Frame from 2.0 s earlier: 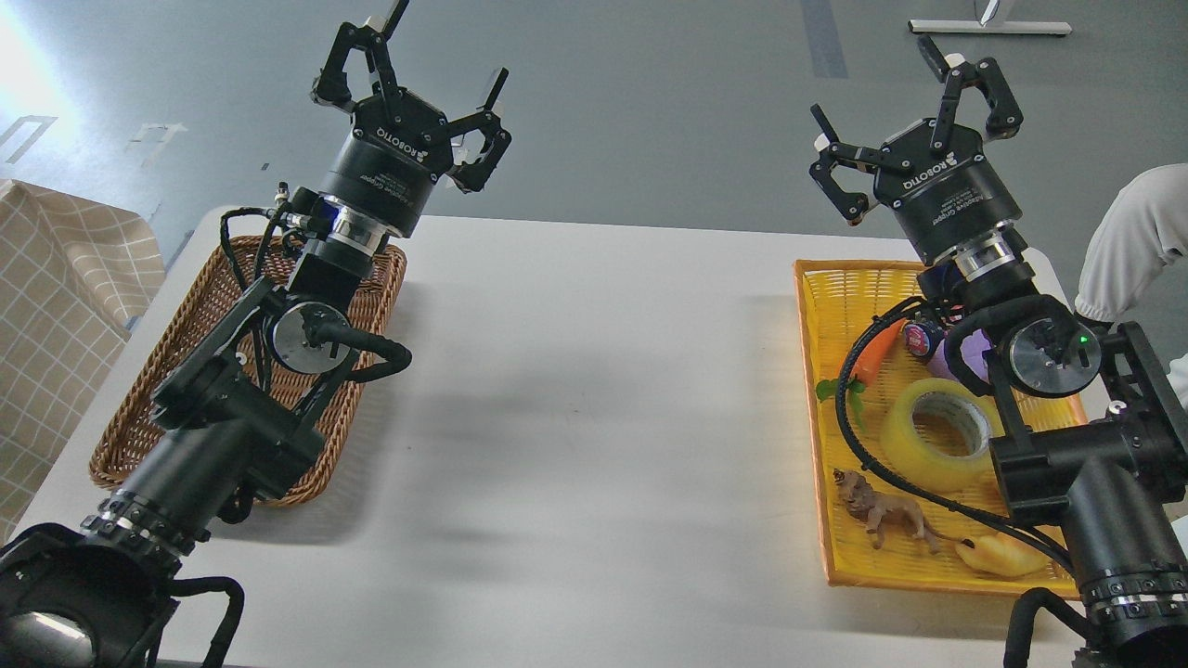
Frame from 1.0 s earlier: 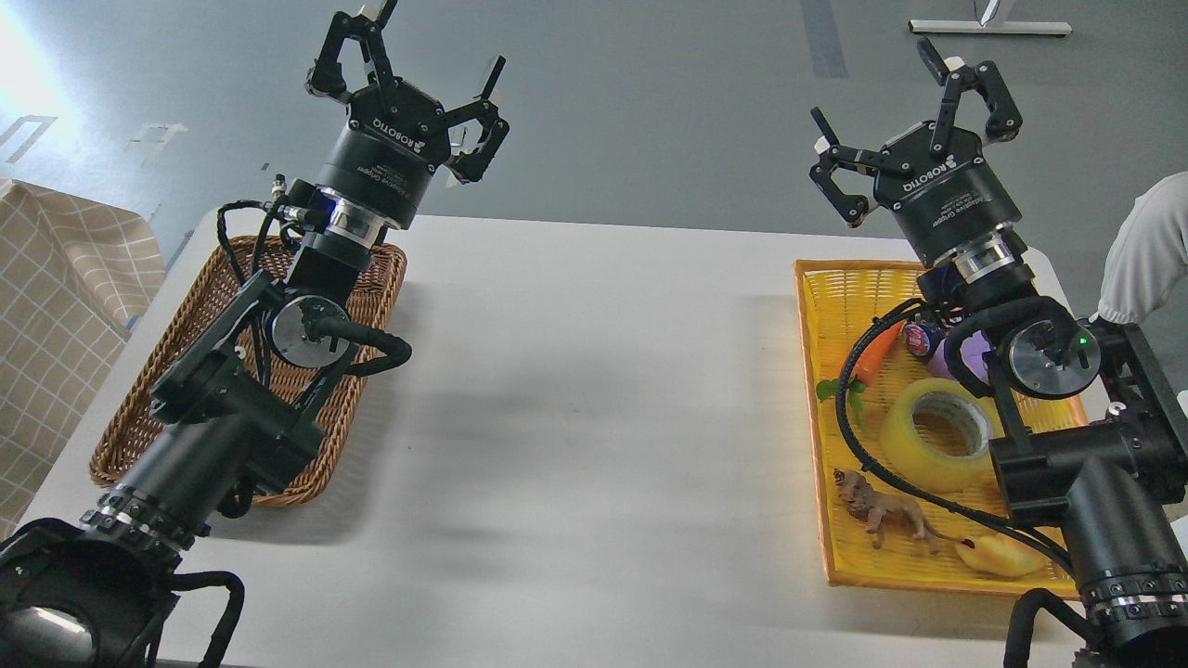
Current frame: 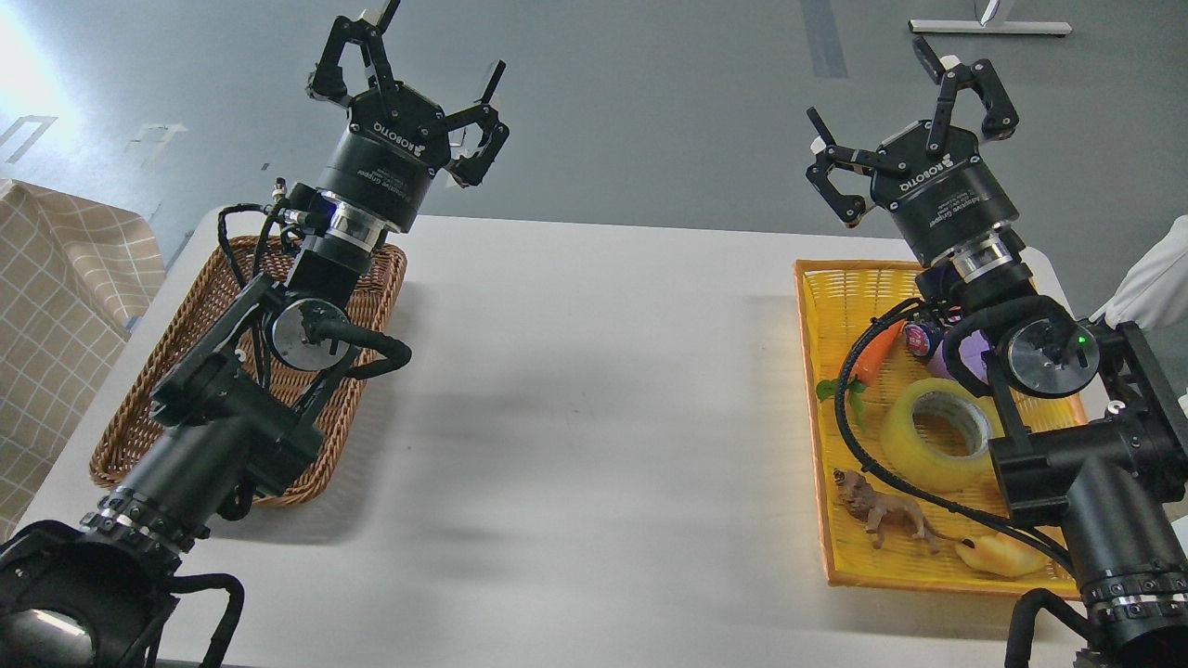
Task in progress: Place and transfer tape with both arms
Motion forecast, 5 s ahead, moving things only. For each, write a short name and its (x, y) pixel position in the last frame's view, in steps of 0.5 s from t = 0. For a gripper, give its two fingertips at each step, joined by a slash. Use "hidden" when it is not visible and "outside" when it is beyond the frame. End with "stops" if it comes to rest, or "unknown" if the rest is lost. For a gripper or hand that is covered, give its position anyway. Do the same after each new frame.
robot's right gripper: (919, 41)/(820, 104) (920, 39)/(821, 102) (922, 45)/(825, 111) (920, 63)/(837, 143) (923, 54)/(866, 149) (877, 112)/(879, 194) (910, 176)/(944, 236) (938, 201)/(993, 243) (943, 223)/(1003, 258) (980, 311)/(1056, 329) (984, 379)/(1061, 382)

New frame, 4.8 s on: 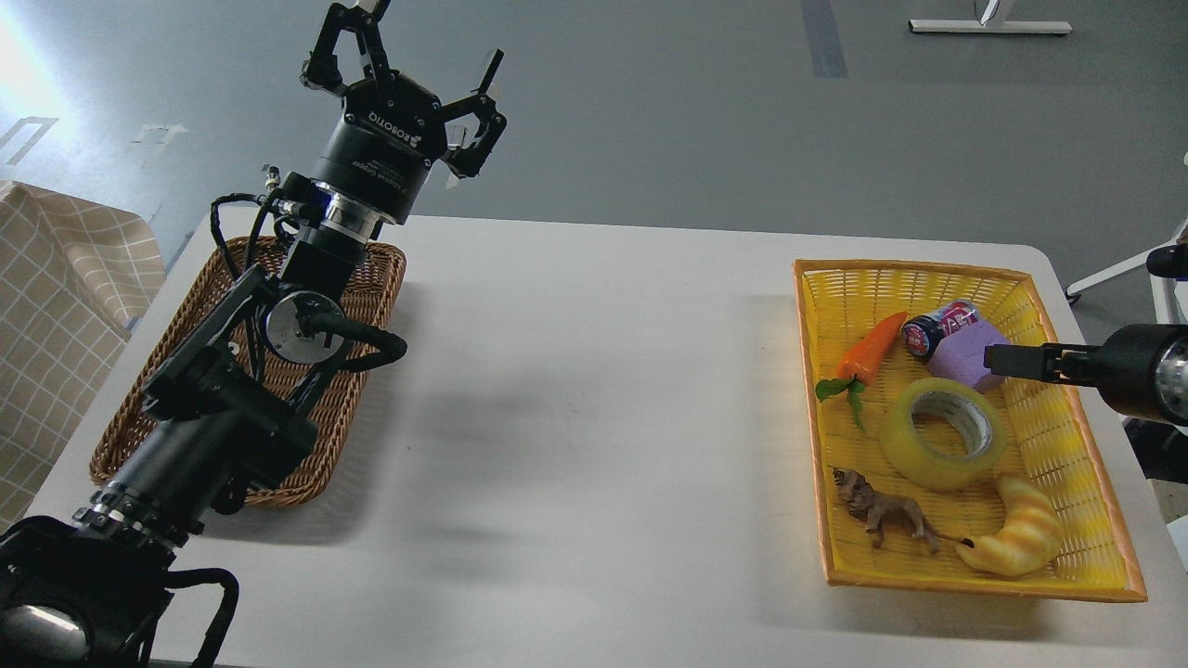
yellow tape roll: (943, 434) (943, 434) (943, 434) (942, 434) (937, 434) (931, 417) (905, 331) (783, 276) (669, 310) (622, 355) (606, 377)
robot's right gripper: (986, 358)/(1064, 364) (976, 405)/(1047, 406) (958, 412)/(1019, 414) (953, 421)/(1001, 421) (956, 421)/(984, 421) (969, 417)/(969, 417) (958, 309)/(958, 309) (815, 252)/(815, 252) (697, 292)/(697, 292) (650, 335)/(650, 335) (635, 357)/(635, 357)

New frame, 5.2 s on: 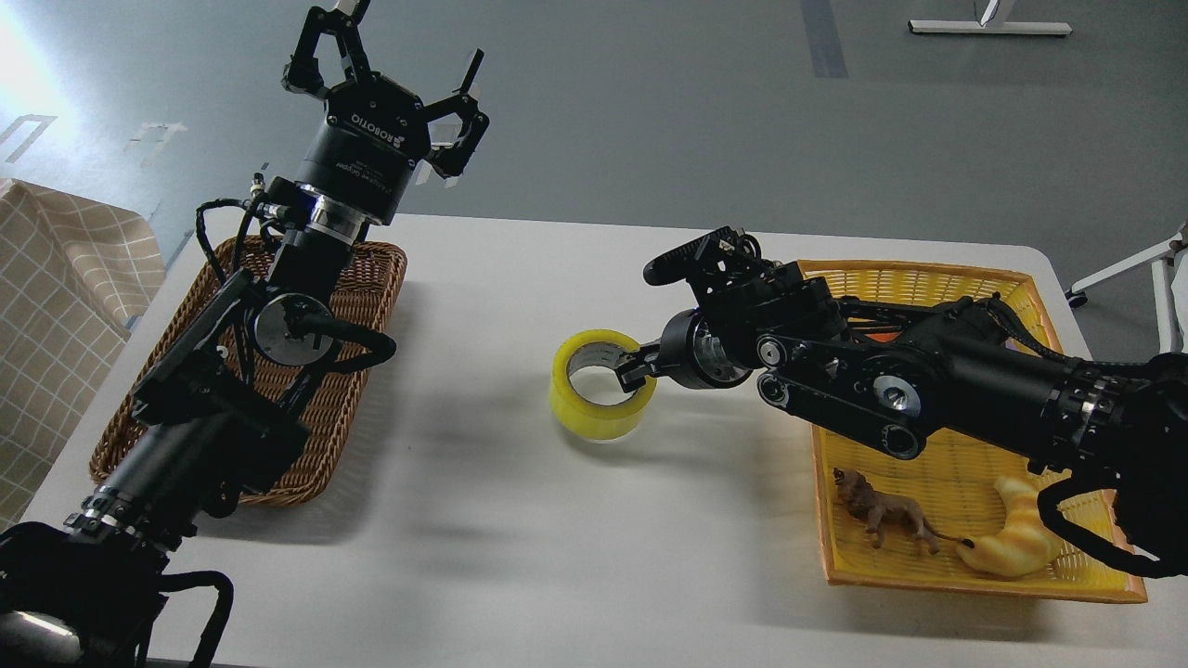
robot's left gripper: outside/(468, 48) outside/(466, 48) outside/(468, 49) outside/(468, 49) outside/(469, 50) outside/(469, 48) outside/(477, 57) outside/(474, 61) outside/(475, 63) outside/(472, 59) outside/(487, 77)
robot's right gripper: (632, 364)/(632, 364) (634, 378)/(634, 378) (628, 384)/(649, 375) (598, 384)/(659, 360) (599, 311)/(666, 293) (640, 154)/(706, 166) (854, 20)/(838, 108) outside/(837, 20) outside/(828, 29) (887, 5)/(789, 87) (930, 51)/(832, 125)

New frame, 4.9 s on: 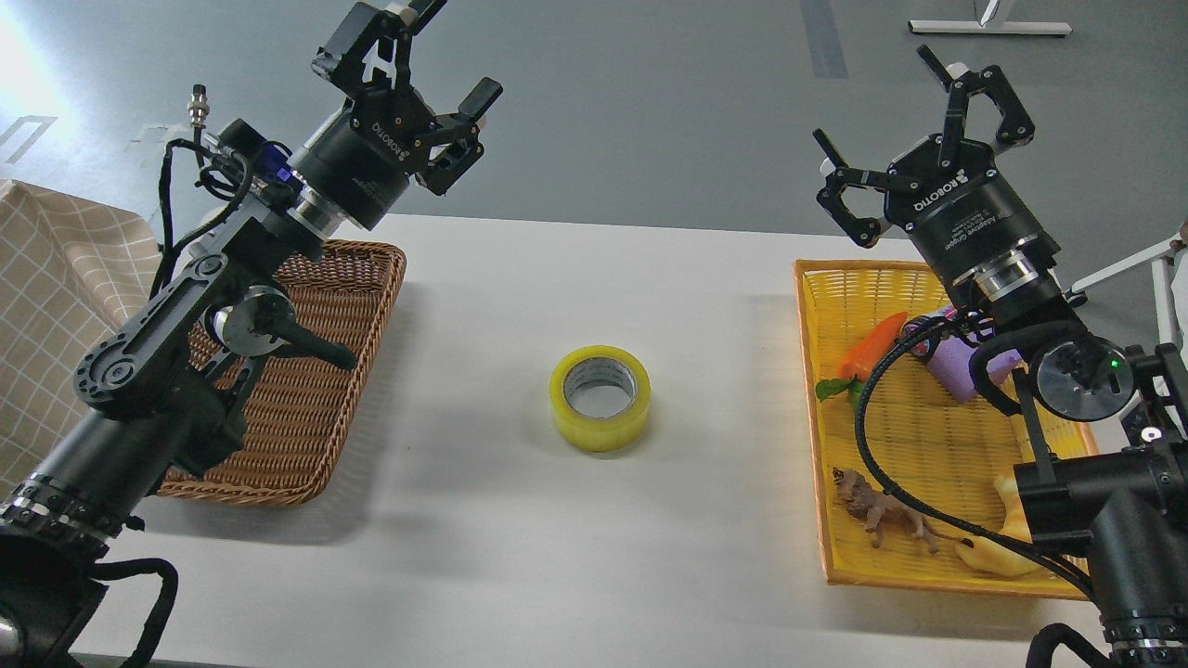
yellow tape roll: (600, 397) (600, 397) (600, 397) (600, 397) (600, 397) (600, 397) (600, 397) (600, 397) (600, 397) (600, 395) (618, 339)
robot's left gripper: outside/(489, 78) outside/(452, 43) (537, 107)/(510, 141) (574, 206)/(520, 197) (565, 295)/(505, 264) (563, 324)/(503, 286) (600, 335)/(541, 298) (605, 372)/(551, 336) (603, 385)/(557, 354) (568, 365)/(568, 365) (591, 317)/(591, 317)
robot's right gripper: (923, 49)/(826, 123) (944, 58)/(844, 130) (942, 60)/(843, 132) (938, 77)/(841, 147) (944, 97)/(849, 164) (941, 122)/(850, 184) (942, 123)/(851, 186) (944, 127)/(853, 188) (943, 132)/(853, 193) stops

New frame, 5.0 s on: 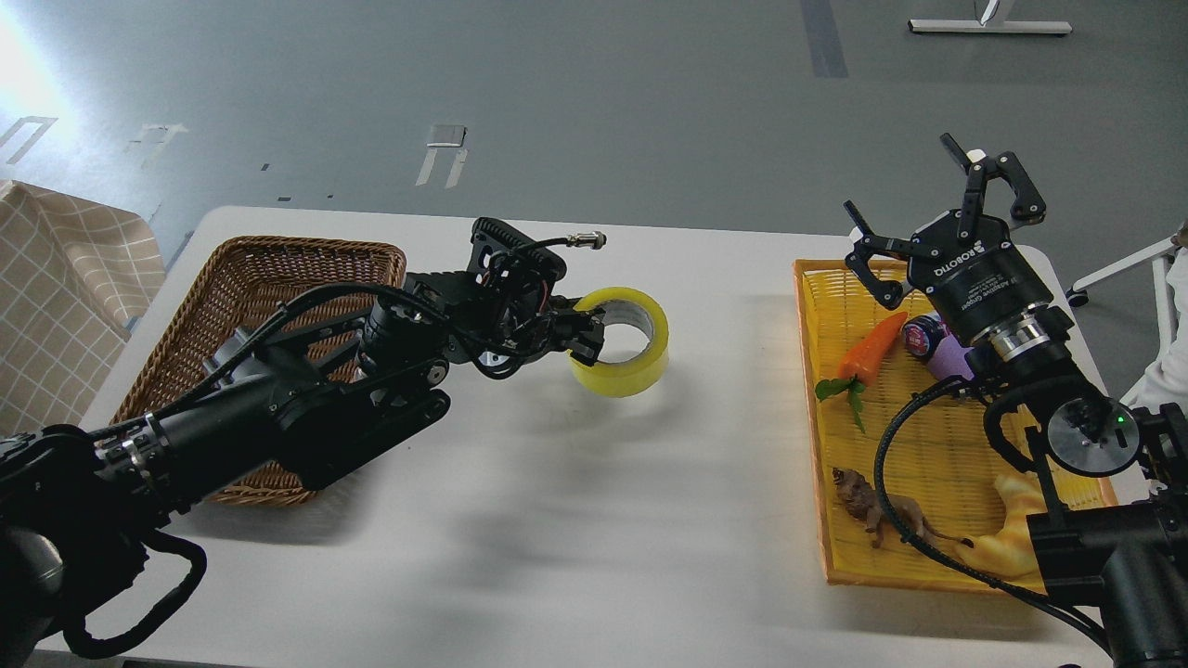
yellow tape roll: (618, 341) (600, 275) (480, 240) (383, 240) (315, 285) (278, 313) (262, 341) (260, 349) stops
robot's left gripper: (589, 319)/(589, 319) (568, 242)/(568, 242) (452, 203)/(452, 203) (347, 218)/(347, 218) (283, 261)/(283, 261) (246, 292)/(246, 292) (230, 320)/(230, 320) (228, 330)/(228, 330) (256, 330)/(200, 320) (275, 259)/(212, 254) (311, 140)/(266, 179)

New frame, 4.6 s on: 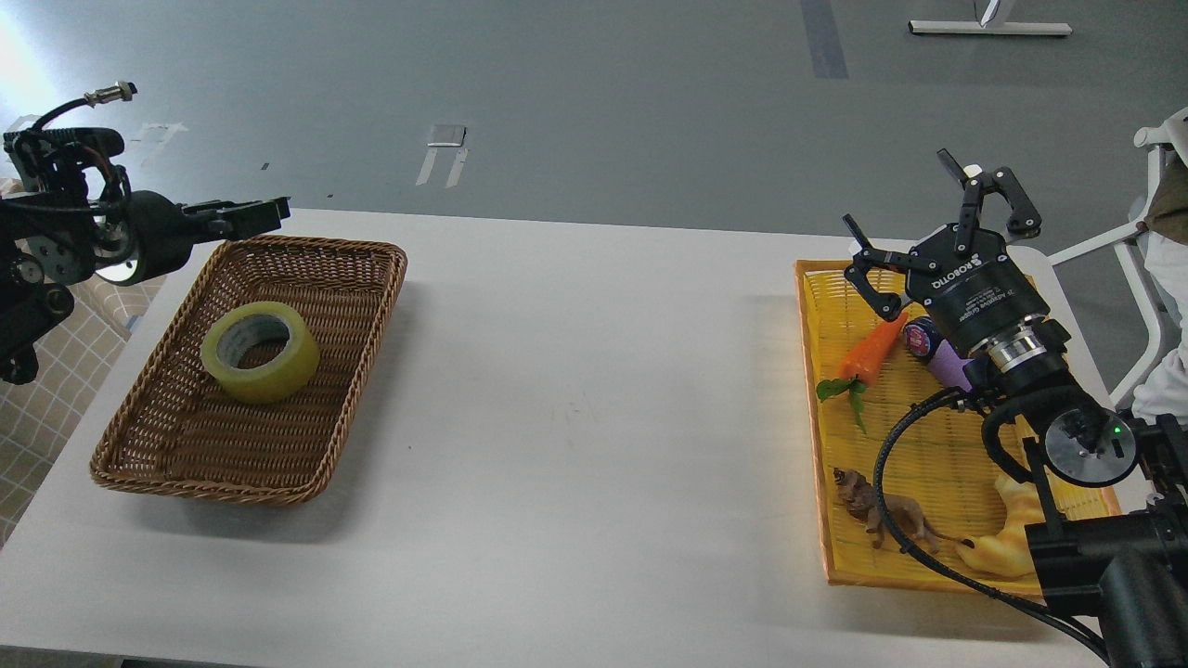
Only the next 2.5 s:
robot's left gripper: (282, 213)/(218, 215) (320, 84)/(295, 143) outside/(404, 66) outside/(477, 33) outside/(514, 43) outside/(515, 76)
robot's right gripper: (944, 153)/(856, 211) (948, 144)/(859, 202) (961, 92)/(866, 155) (962, 35)/(863, 106) (933, 36)/(840, 109) (880, 45)/(794, 116)

